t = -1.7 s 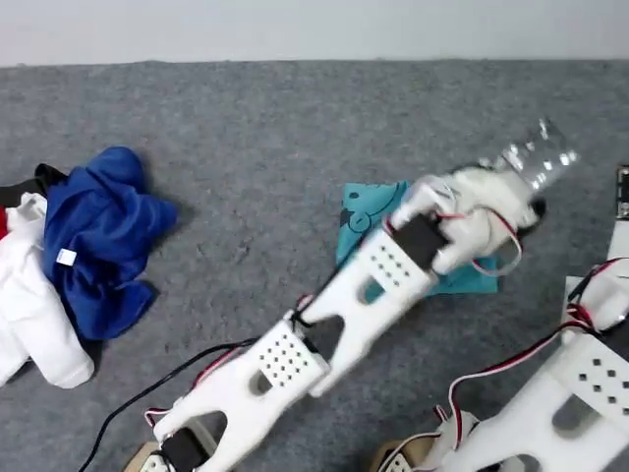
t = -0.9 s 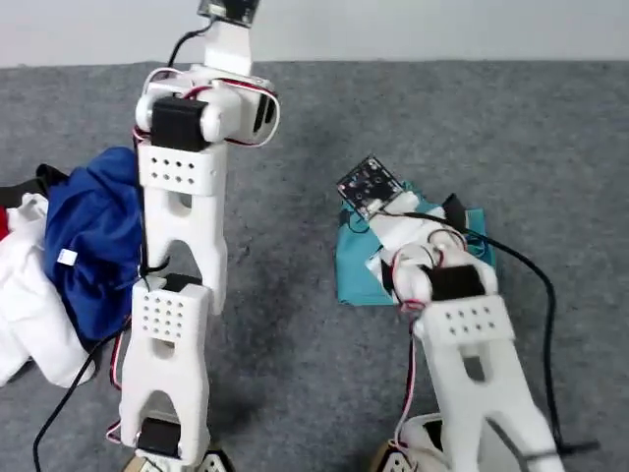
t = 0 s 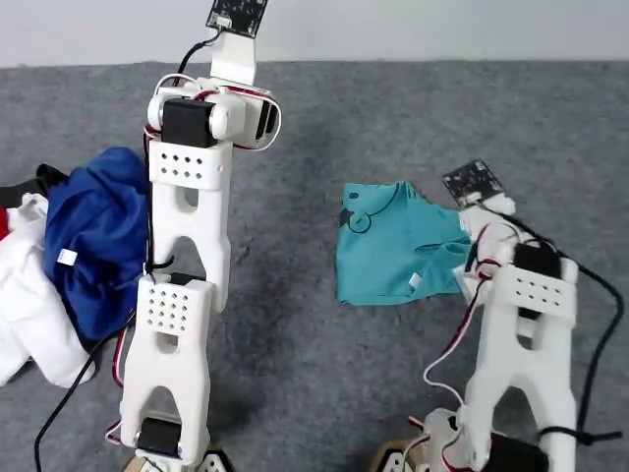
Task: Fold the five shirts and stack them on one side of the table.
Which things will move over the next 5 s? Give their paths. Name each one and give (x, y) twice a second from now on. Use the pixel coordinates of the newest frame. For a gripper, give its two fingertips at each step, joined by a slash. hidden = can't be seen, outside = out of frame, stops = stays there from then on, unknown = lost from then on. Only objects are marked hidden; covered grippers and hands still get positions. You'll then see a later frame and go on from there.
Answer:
teal printed shirt: (410, 247) (411, 247) (412, 248) (412, 248) (412, 248) (414, 245) (416, 244) (417, 244) (417, 244) (417, 242) (435, 212)
left gripper: (233, 151)/(248, 151) (233, 151)/(248, 151) (233, 151)/(248, 151) (235, 155)/(249, 155) (238, 161)/(253, 161) (239, 162)/(254, 162) (239, 162)/(254, 162) (239, 162)/(254, 162) (239, 162)/(254, 162) (259, 165)/(274, 167) (264, 166)/(278, 169)
right gripper: (469, 264)/(479, 260) (452, 252)/(463, 249) (458, 262)/(472, 258) (469, 280)/(508, 263) (438, 251)/(479, 233) (445, 217)/(456, 213) (470, 189)/(481, 187) (479, 202)/(500, 204) (448, 237)/(478, 239) (440, 232)/(451, 232) (470, 203)/(481, 204)

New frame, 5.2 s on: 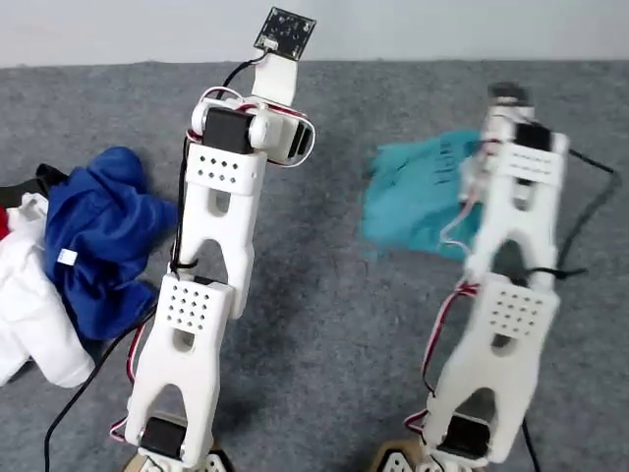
teal printed shirt: (442, 201) (582, 259) (602, 290) (602, 298) stops
royal blue shirt: (104, 241) (104, 241) (104, 241) (104, 241) (104, 241) (104, 241) (104, 241) (104, 241) (104, 241) (108, 238) (169, 222)
left gripper: (265, 166)/(280, 169) (265, 166)/(280, 169) (276, 167)/(293, 171) (318, 128)/(386, 128) (334, 116)/(418, 121) (197, 96)/(266, 87) (37, 271)/(63, 263) (41, 293)/(63, 280) (42, 256)/(68, 245) (68, 230)/(80, 226) (142, 179)/(150, 178)
right gripper: (482, 191)/(492, 193) (621, 260)/(627, 266) outside outside outside (555, 249)/(585, 252) (473, 295)/(489, 295) (463, 313)/(480, 313) (462, 319)/(479, 319) (456, 302)/(473, 300) (437, 291)/(454, 287)

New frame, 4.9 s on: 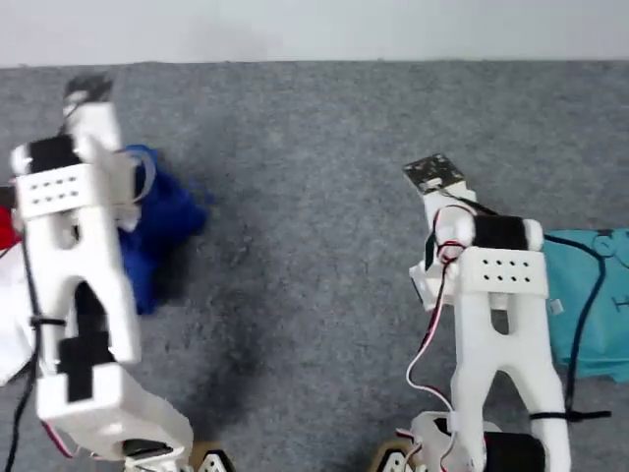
royal blue shirt: (137, 224) (298, 211) (296, 274) (292, 276) (292, 276) (292, 267) (302, 257) (345, 244) (359, 243) stops
left gripper: (114, 179)/(122, 178) (254, 177)/(261, 180) (262, 264)/(274, 267) (197, 241)/(227, 246) (165, 275)/(198, 291) (156, 275)/(187, 291) (148, 275)/(179, 290) (161, 277)/(190, 292) (228, 285)/(252, 301) (314, 296)/(329, 313) (333, 289)/(344, 302)
right gripper: (438, 291)/(455, 287) (432, 289)/(449, 285) (432, 289)/(449, 285) (382, 297)/(405, 287) (323, 335)/(337, 324) (370, 271)/(381, 263) (418, 212)/(427, 209) (461, 189)/(472, 188) (467, 211)/(494, 208) (469, 221)/(570, 205) (474, 226)/(591, 210)

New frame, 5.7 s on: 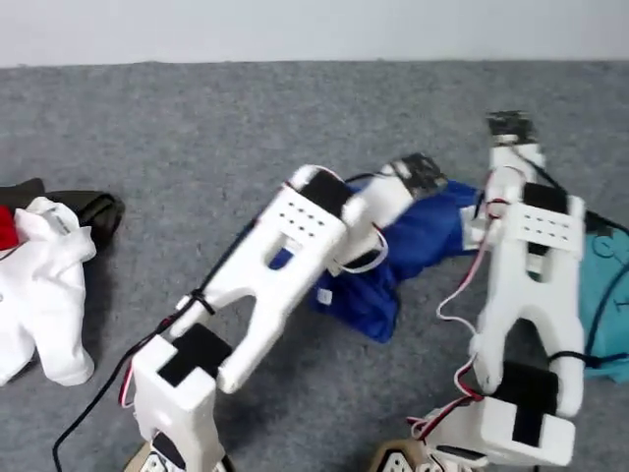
royal blue shirt: (361, 243) (353, 241) (346, 239) (345, 235) (345, 230) (341, 228) (337, 226) (335, 223) stops
left gripper: (337, 274)/(344, 279) (288, 235)/(296, 239) (240, 196)/(248, 199) (203, 187)/(211, 190) (196, 186)/(203, 189) (196, 190)/(203, 193) (196, 194)/(203, 197) (196, 200)/(204, 203) (197, 206)/(204, 208) stops
right gripper: (483, 231)/(602, 220) (439, 262)/(520, 249) (396, 292)/(439, 277) (337, 305)/(364, 290) (325, 283)/(335, 278) (345, 249)/(355, 245) (365, 215)/(375, 212) (396, 184)/(446, 171) (429, 163)/(558, 125) (409, 162)/(538, 99) (406, 164)/(533, 95)

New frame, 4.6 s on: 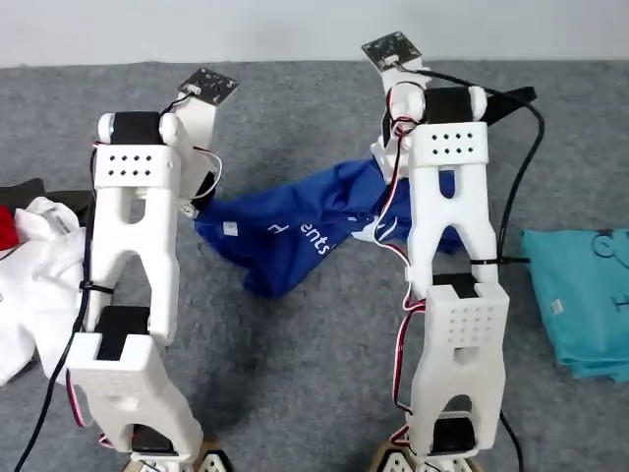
left gripper: (197, 206)/(204, 208) (199, 206)/(207, 209) (212, 210)/(220, 213) (216, 211)/(224, 214) (217, 211)/(225, 214) (219, 213)/(227, 216) (222, 218)/(229, 221) (224, 222)/(232, 225) stops
right gripper: (405, 161)/(534, 93) (406, 164)/(533, 95) (407, 175)/(532, 104) (401, 195)/(527, 130) (394, 218)/(521, 161) (389, 233)/(515, 184) (388, 237)/(509, 195) (387, 240)/(502, 207) (388, 242)/(474, 218) (391, 242)/(433, 229) (409, 212)/(432, 205)

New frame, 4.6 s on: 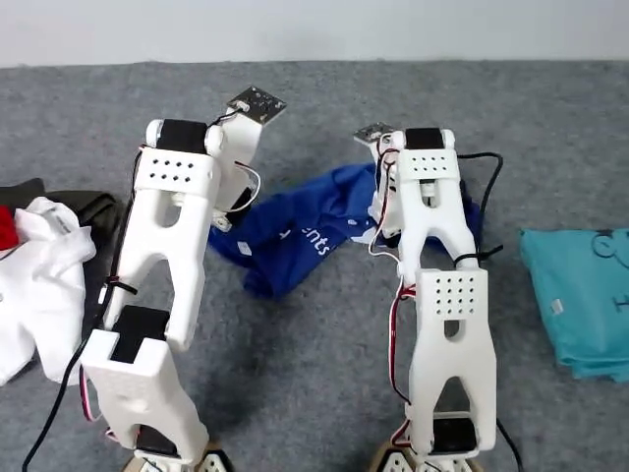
right gripper: (391, 242)/(425, 231) (414, 205)/(434, 198) (431, 180)/(443, 177) (428, 205)/(446, 199) (436, 194)/(458, 187) (447, 169)/(470, 162) (438, 180)/(460, 173) (429, 190)/(451, 184) (409, 192)/(431, 184) (381, 187)/(403, 179) (365, 184)/(386, 175)

